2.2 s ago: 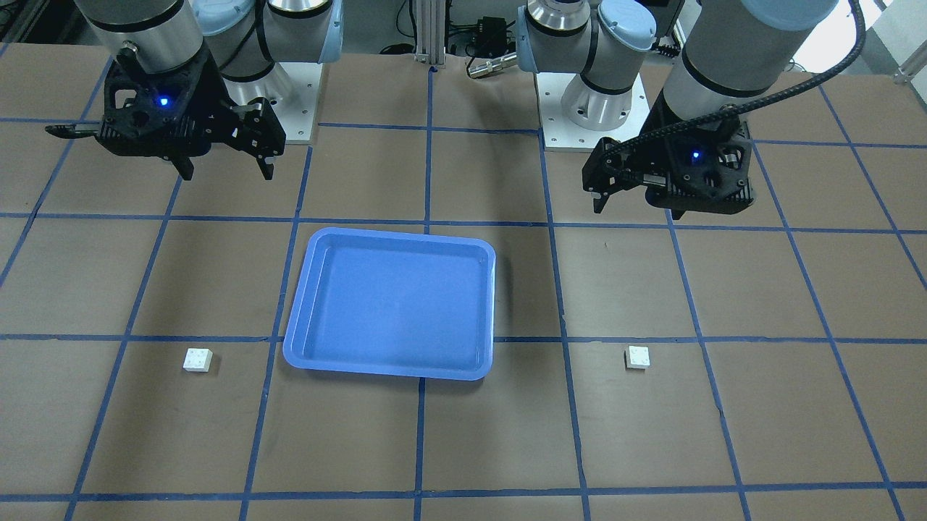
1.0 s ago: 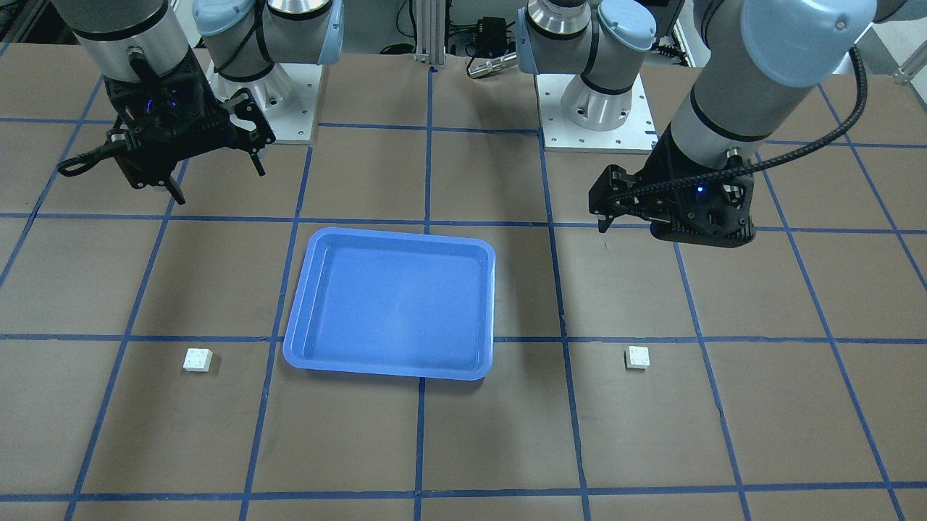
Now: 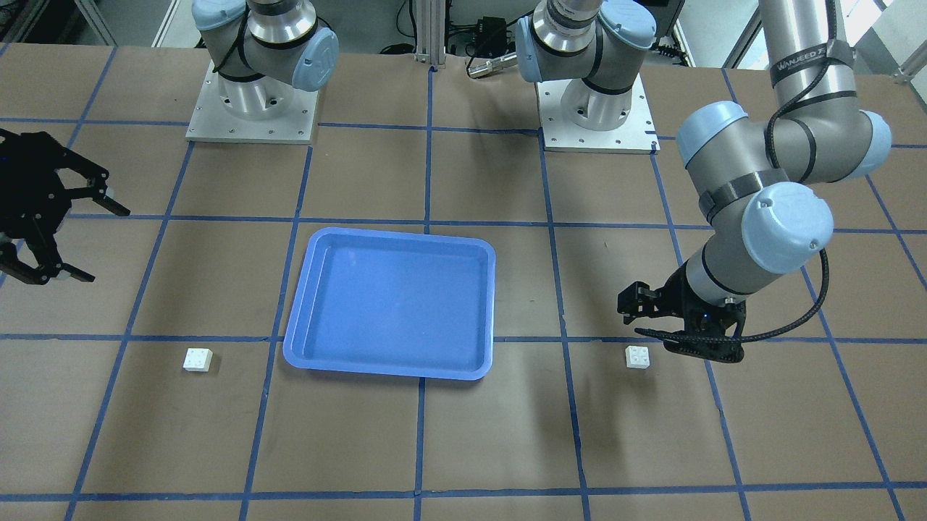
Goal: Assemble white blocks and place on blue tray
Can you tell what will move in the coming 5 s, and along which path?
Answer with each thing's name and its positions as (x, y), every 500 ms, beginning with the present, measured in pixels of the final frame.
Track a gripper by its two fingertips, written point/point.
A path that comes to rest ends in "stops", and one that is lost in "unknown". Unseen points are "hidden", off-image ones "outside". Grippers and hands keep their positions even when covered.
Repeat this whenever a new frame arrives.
small white block: (197, 360) (197, 360) (197, 360) (197, 360) (197, 360) (197, 360) (194, 360) (209, 345) (254, 306) (299, 267) (327, 275)
small white block: (637, 357) (637, 357) (637, 357) (637, 357) (624, 352) (610, 346) (545, 324) (475, 301) hidden hidden hidden
robot's left gripper: (683, 328)/(627, 318) (671, 348)/(619, 338) (660, 357)/(612, 347) (652, 357)/(621, 351) (659, 358)/(639, 355) (648, 347)/(626, 345) (555, 321)/(533, 320) (473, 295)/(451, 294) (432, 295)/(412, 292) (416, 301)/(397, 298) (416, 300)/(397, 297)
robot's right gripper: (127, 216)/(93, 275) (103, 270)/(79, 328) (141, 319)/(122, 375) (197, 320)/(183, 375) (204, 331)/(189, 384) (207, 336)/(194, 383) (206, 351)/(200, 372) (206, 339)/(200, 360) (248, 279)/(243, 299) (309, 256)/(305, 275) (338, 269)/(335, 287)

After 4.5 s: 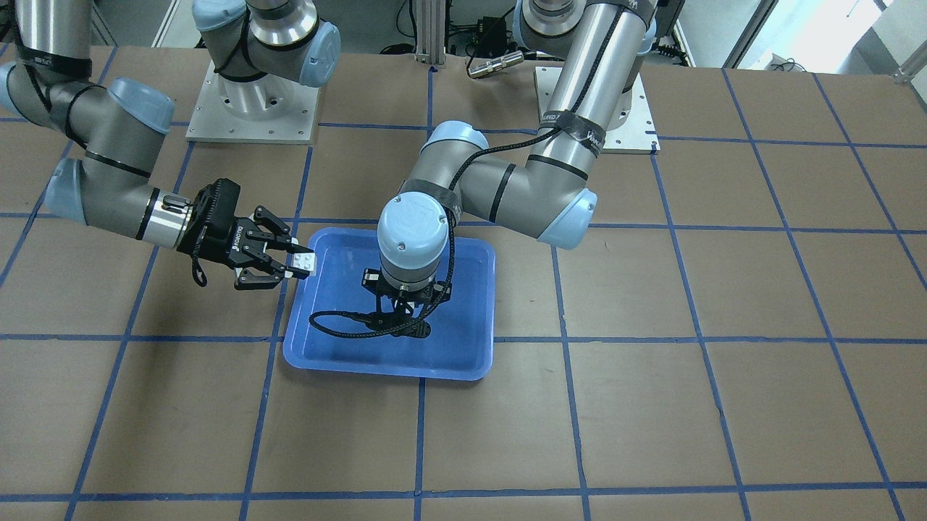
small white block: (303, 263) (329, 277) (337, 283) (343, 289) (348, 295) (357, 297) (366, 299) (374, 301) stops
robot's left gripper: (416, 301)/(397, 298) (416, 300)/(397, 297) (428, 300)/(385, 294) (441, 299)/(389, 292) (510, 300)/(451, 294) (603, 277)/(537, 274) (677, 249)/(608, 246) (693, 235)/(626, 234) stops
robot's right gripper: (312, 256)/(308, 275) (339, 270)/(336, 288) (346, 278)/(343, 296) (351, 282)/(348, 300) (361, 290)/(358, 307) (372, 290)/(371, 308) (379, 291)/(378, 309) stops

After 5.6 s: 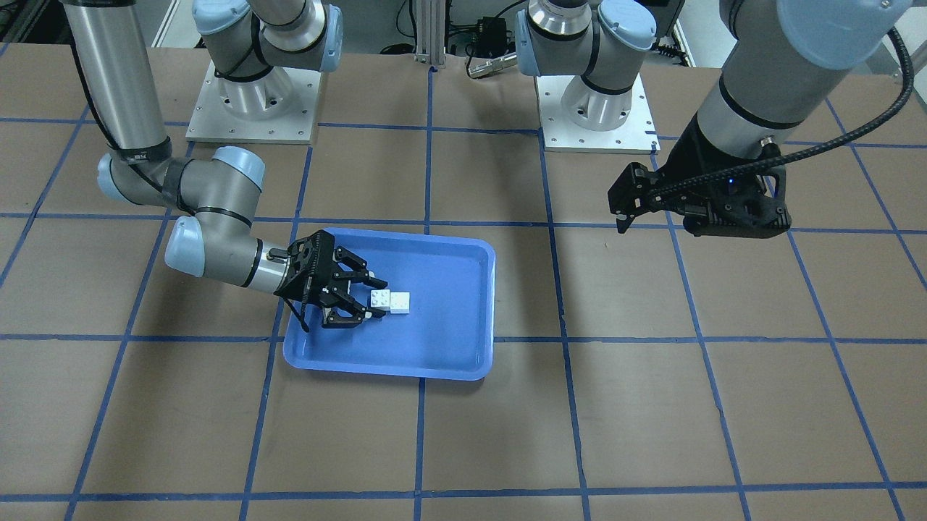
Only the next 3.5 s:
robot's right gripper: (386, 288)/(384, 313) (381, 279)/(371, 327) (371, 273)/(343, 321) (337, 232)/(292, 276) (289, 172)/(220, 202) (271, 166)/(192, 168) (284, 182)/(204, 179) (277, 192)/(199, 193)

